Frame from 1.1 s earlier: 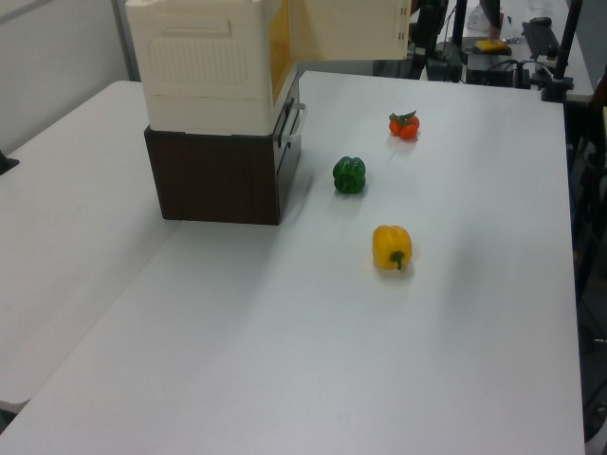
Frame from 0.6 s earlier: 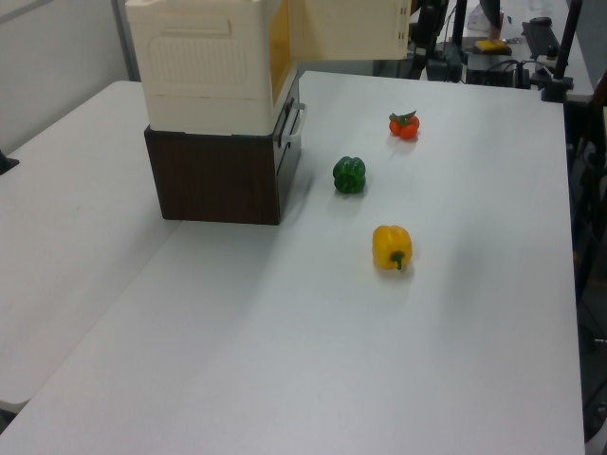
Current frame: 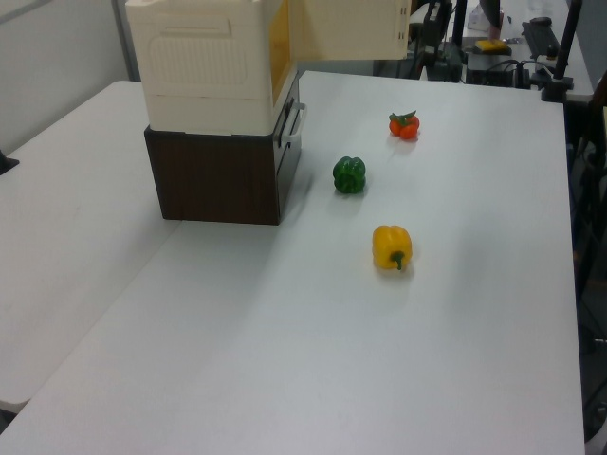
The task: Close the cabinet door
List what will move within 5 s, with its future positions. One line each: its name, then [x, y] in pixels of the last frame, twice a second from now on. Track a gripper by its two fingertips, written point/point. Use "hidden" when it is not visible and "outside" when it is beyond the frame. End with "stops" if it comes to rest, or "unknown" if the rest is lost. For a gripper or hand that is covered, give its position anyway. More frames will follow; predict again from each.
cream cabinet door with copper handle: [349, 23] [349, 23] [349, 23] [349, 23] [349, 23] [349, 26] [345, 33] [336, 37] [319, 43] [302, 45] [288, 45]
black robot gripper: [425, 64]/[430, 65] [459, 46]/[464, 47] [469, 28]/[473, 29] [441, 19]/[444, 21] [404, 18]/[407, 20] [395, 22]/[398, 24] [385, 31]/[388, 33] [371, 38]/[373, 40] [343, 51]/[345, 53] [312, 56]/[314, 59] [291, 54]/[293, 57]

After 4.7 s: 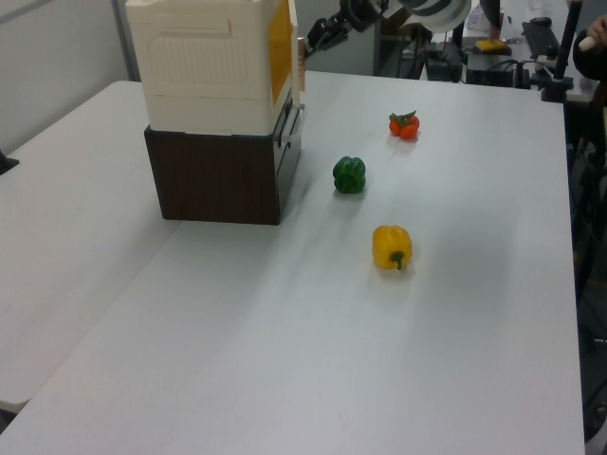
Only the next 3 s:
cream cabinet door with copper handle: [294, 45] [284, 45] stops
black robot gripper: [301, 55]/[303, 58] [284, 53]/[286, 56] [281, 54]/[283, 58] [332, 64]/[336, 67] [402, 58]/[407, 60] [451, 47]/[456, 48] [434, 64]/[439, 64]

